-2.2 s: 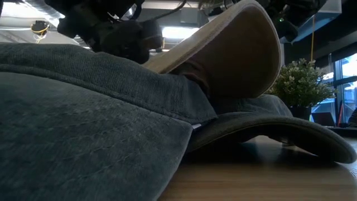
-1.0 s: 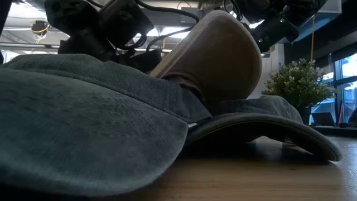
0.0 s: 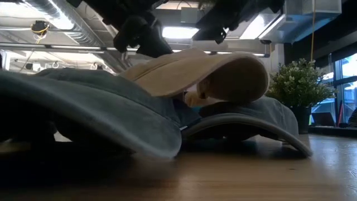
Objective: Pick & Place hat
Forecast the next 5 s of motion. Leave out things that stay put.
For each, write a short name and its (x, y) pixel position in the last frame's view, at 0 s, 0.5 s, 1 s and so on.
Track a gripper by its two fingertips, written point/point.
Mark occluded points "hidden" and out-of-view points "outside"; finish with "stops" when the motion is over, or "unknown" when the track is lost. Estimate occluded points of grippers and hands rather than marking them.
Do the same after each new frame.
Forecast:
beige baseball cap: (192, 78) (191, 78) (190, 79) (187, 78) (200, 65) (214, 74) (217, 89) (218, 94) (218, 94) (217, 96) (216, 98)
gray baseball cap: (90, 113) (90, 115) (90, 117) (90, 119) stops
robot's left gripper: (176, 62)/(176, 62) (182, 54)/(182, 54) (182, 53)/(182, 53) (180, 45)/(180, 47) (159, 27)/(160, 27) (150, 48)/(151, 47) stops
robot's right gripper: (196, 23)/(193, 34) (191, 29)/(186, 44) (188, 43)/(187, 49) (190, 47)/(189, 47) (205, 13)/(205, 14) (219, 46)/(220, 46) (230, 71)/(230, 71) (232, 76)/(235, 74) (221, 69)/(226, 67) (221, 98)/(223, 93) (221, 101)/(225, 94)

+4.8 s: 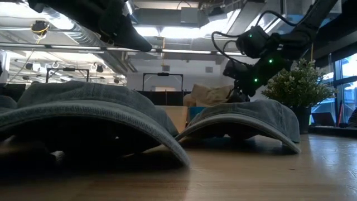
gray baseball cap: (91, 121) (91, 121) (91, 121) (91, 121) (91, 121) (91, 121) (92, 122) (92, 123) (105, 114) (126, 87) (149, 50)
robot's left gripper: (149, 50)/(151, 49) (147, 54)/(148, 54) (144, 59)/(143, 56) (133, 82)/(132, 77) (127, 102)/(124, 95) (101, 136)/(89, 130) (102, 144)/(95, 143) (102, 142)/(101, 142) (134, 90)/(133, 89) (160, 30)/(159, 29) (158, 17)/(158, 17)
robot's right gripper: (226, 107)/(229, 99) (218, 89)/(223, 82) (205, 75)/(208, 71) (206, 76)/(209, 72) (206, 76)/(209, 73) stops

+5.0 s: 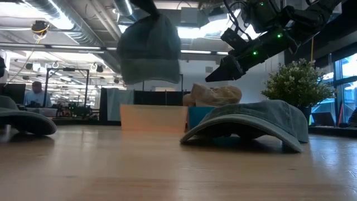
gray baseball cap: (149, 50) (157, 77) (161, 96) (160, 100) stops
robot's left gripper: (158, 17)/(158, 17) (163, 52)/(162, 52) (163, 78)/(162, 79) (163, 82)/(162, 85) (161, 84)/(160, 86) (156, 85)/(155, 88) (154, 71)/(155, 76) (140, 57)/(143, 55) (131, 52)/(132, 50) (71, 72)/(75, 69) outside

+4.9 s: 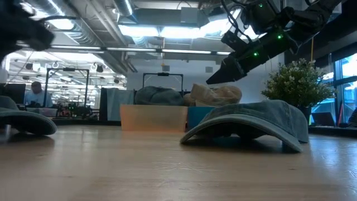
gray baseball cap: (17, 116) (30, 118) (44, 120) (50, 121) (50, 121) (51, 120) (61, 119) (71, 118) (110, 90) (157, 56) (157, 79)
robot's left gripper: outside outside (36, 131)/(36, 130) (40, 110)/(44, 109) (18, 132)/(26, 134) (24, 131)/(29, 133) (31, 130)/(32, 131) (67, 112)/(67, 112) (125, 51)/(125, 51) (149, 24)/(149, 24) (158, 58)/(158, 58)

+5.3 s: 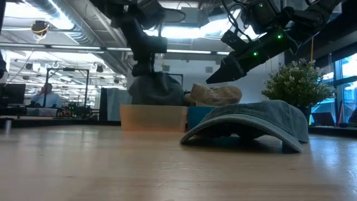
gray baseball cap: (157, 92) (159, 94) (160, 94) (161, 96) (161, 102) stops
gray baseball cap: (248, 124) (248, 124) (248, 124) (248, 124) (248, 124) (248, 124) (248, 124) (252, 126) (261, 127) (256, 127) (229, 117)
robot's left gripper: (154, 75)/(154, 75) (158, 78)/(157, 78) (159, 77)/(158, 79) (162, 74)/(163, 78) (168, 75)/(171, 78) (198, 86)/(199, 84) (200, 100)/(201, 98) (187, 105)/(186, 103) (187, 104)/(186, 103) (187, 104)/(187, 102) (192, 84)/(194, 81)
robot's right gripper: (208, 80)/(212, 77) (209, 81)/(213, 78) (209, 81)/(213, 78) (208, 81)/(213, 78) (209, 83)/(213, 80) (214, 86)/(212, 89) (262, 93)/(258, 100) (290, 109)/(290, 117) (282, 125)/(282, 131) (271, 128)/(271, 129) (239, 97)/(239, 97)

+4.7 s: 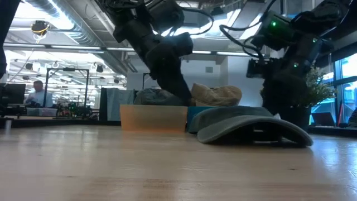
gray baseball cap: (249, 126) (215, 111) (209, 107) (208, 105) (204, 108) (185, 82) (171, 65) (161, 74) (158, 92) (159, 100) (160, 99)
robot's left gripper: (189, 100)/(189, 97) (194, 84)/(195, 80) (193, 83)/(195, 79) (194, 83)/(196, 79) (195, 81)/(195, 80) (184, 41)/(183, 41) (164, 21)/(164, 21) (159, 52)/(159, 52) (159, 79)/(159, 79) (159, 90)/(159, 91) (159, 83)/(159, 88)
robot's right gripper: (260, 122)/(260, 122) (228, 79)/(228, 79) (223, 70)/(223, 70) (221, 68)/(221, 68) (223, 71)/(222, 70) (221, 59)/(219, 56) (227, 65)/(227, 61) (229, 66)/(229, 63) (229, 66)/(229, 63) (229, 67)/(229, 63) (234, 71)/(234, 67)

